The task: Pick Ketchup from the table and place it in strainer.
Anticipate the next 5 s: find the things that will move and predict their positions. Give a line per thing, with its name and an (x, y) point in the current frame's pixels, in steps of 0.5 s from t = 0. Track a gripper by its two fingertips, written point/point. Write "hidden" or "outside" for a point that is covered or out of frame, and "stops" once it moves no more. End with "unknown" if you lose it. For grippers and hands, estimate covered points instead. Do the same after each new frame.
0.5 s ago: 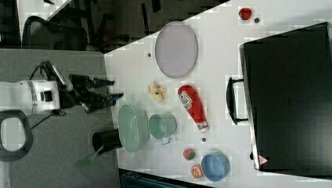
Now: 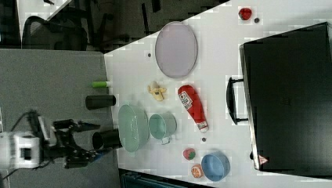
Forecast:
red ketchup bottle: (192, 106) (192, 106) (192, 106) (192, 106) (192, 108) (192, 109) (188, 106) (161, 107) (127, 110) (105, 115) (104, 125)
black robot gripper: (100, 126)/(103, 154) (131, 120)/(131, 136) (161, 113)/(159, 117) (176, 101)/(173, 101) (187, 104)/(184, 104) (199, 107)/(195, 107) (199, 106)/(195, 106) (173, 107)/(169, 107) (140, 109)/(134, 109) (118, 114)/(112, 115) (117, 126)/(112, 126)

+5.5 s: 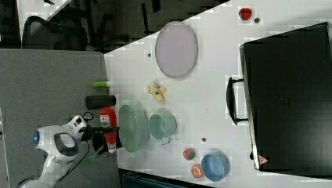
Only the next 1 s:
red ketchup bottle: (109, 128) (119, 128) (129, 129)
black robot gripper: (119, 129)/(116, 129) (119, 125)/(113, 123) (119, 121)/(110, 117)

